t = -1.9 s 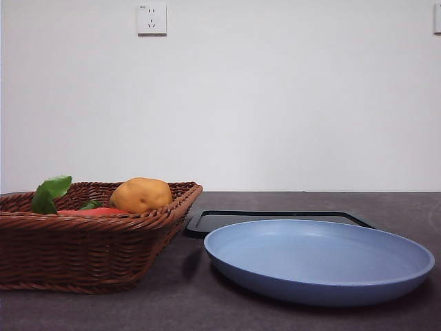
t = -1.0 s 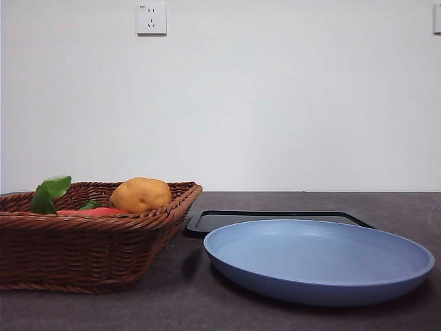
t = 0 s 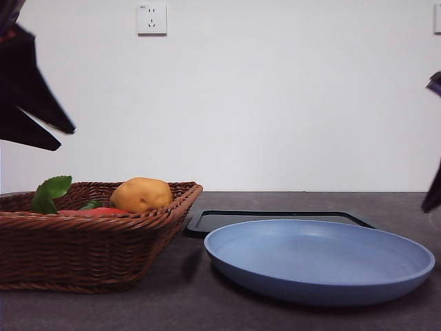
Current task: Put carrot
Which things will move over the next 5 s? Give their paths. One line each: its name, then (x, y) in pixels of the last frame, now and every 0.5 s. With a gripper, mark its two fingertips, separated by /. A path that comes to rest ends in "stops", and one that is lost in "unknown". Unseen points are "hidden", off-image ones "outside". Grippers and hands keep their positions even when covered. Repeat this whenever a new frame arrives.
toy carrot with green leaves: (88, 216) (88, 216) (88, 216) (88, 216) (89, 218) (195, 104) (295, 108) (339, 190) (320, 185) (278, 193) (276, 206)
blue plate: (319, 261) (322, 261) (334, 225) (345, 204) (347, 201) (348, 206) (350, 213) (351, 215) (325, 199) (281, 202) (279, 214)
left gripper: (59, 147)/(74, 130) (64, 142)/(85, 120) (70, 158)/(110, 141) (77, 213)/(123, 210) (83, 222)/(105, 227) (199, 96)/(219, 99) (304, 101)/(330, 100) (314, 187)/(352, 186) (203, 61)/(241, 45) outside outside
right gripper: (424, 210)/(440, 219) (409, 253)/(428, 263) (422, 228)/(436, 238) (434, 206)/(440, 217) (435, 203)/(440, 214) (438, 206)/(440, 217) outside outside (400, 189)/(407, 195) (338, 198)/(347, 205) (329, 188)/(350, 198)

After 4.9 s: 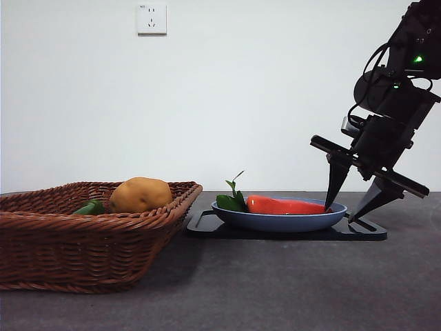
right gripper: (326, 210)/(349, 221) (343, 103)/(354, 109) (370, 51)/(374, 54) (397, 77)/(400, 83) (396, 77)/(400, 83) (396, 77)/(400, 83) (396, 77)/(400, 83) (396, 77)/(400, 83) (396, 77)/(400, 83) (396, 77)/(400, 83) outside

